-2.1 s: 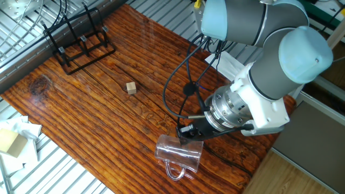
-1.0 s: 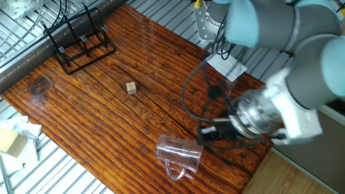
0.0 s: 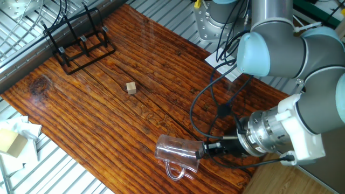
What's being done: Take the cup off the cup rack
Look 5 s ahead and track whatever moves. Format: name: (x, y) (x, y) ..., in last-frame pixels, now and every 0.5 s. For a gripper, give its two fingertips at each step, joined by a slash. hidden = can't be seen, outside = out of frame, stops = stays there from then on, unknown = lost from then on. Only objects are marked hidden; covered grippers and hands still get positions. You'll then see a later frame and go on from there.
clear plastic cup with handle: (178, 155) (178, 154) (176, 154) (172, 154) (169, 157) (168, 158) (166, 158) (165, 158) (164, 159) stops
gripper: (207, 153)/(199, 154) (204, 155)/(196, 155) (196, 154)/(189, 155) (190, 152)/(177, 154) (183, 152)/(169, 156) (175, 155)/(162, 159) (172, 156)/(159, 160) (170, 157)/(156, 161) (166, 158)/(152, 162) (163, 157)/(149, 162) (160, 156)/(148, 161)

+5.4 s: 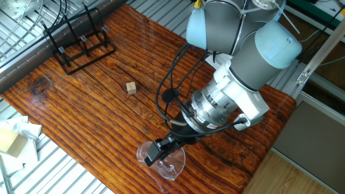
gripper: (161, 156)/(148, 161) (162, 155)/(149, 160) (165, 155)/(152, 161) (166, 157)/(153, 163) (167, 159)/(155, 166) (171, 158)/(157, 166) (175, 158)/(161, 166) (176, 159)/(162, 167) (175, 158)/(161, 166) (174, 155)/(161, 164) (167, 152)/(156, 163)

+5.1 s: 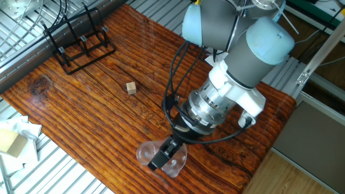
clear plastic cup with handle: (163, 156) (160, 158) (158, 154) (156, 151) (155, 152) (155, 152) (155, 152) (156, 151) (160, 150) (161, 147) (161, 146)
gripper: (163, 153)/(153, 165) (155, 154)/(147, 166) (152, 151)/(144, 163) (152, 145)/(145, 157) (150, 145)/(144, 157) (149, 146)/(144, 157) (149, 145)/(144, 156) (151, 144)/(145, 157) (157, 145)/(150, 159) (159, 144)/(152, 159) (162, 143)/(154, 159)

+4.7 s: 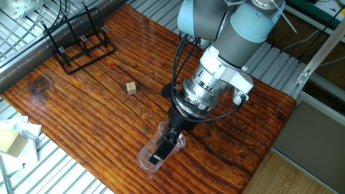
clear plastic cup with handle: (161, 147) (161, 146) (161, 146) (161, 146) (161, 146) (158, 149) (156, 154) (152, 157) (146, 162) stops
gripper: (160, 144)/(153, 159) (162, 143)/(154, 159) (161, 143)/(153, 159) (162, 144)/(154, 159) (162, 144)/(153, 159) (158, 148)/(149, 163) (154, 155)/(144, 171) (150, 164)/(140, 179) (148, 163)/(138, 178) (143, 149)/(143, 149) (143, 149)/(143, 149)

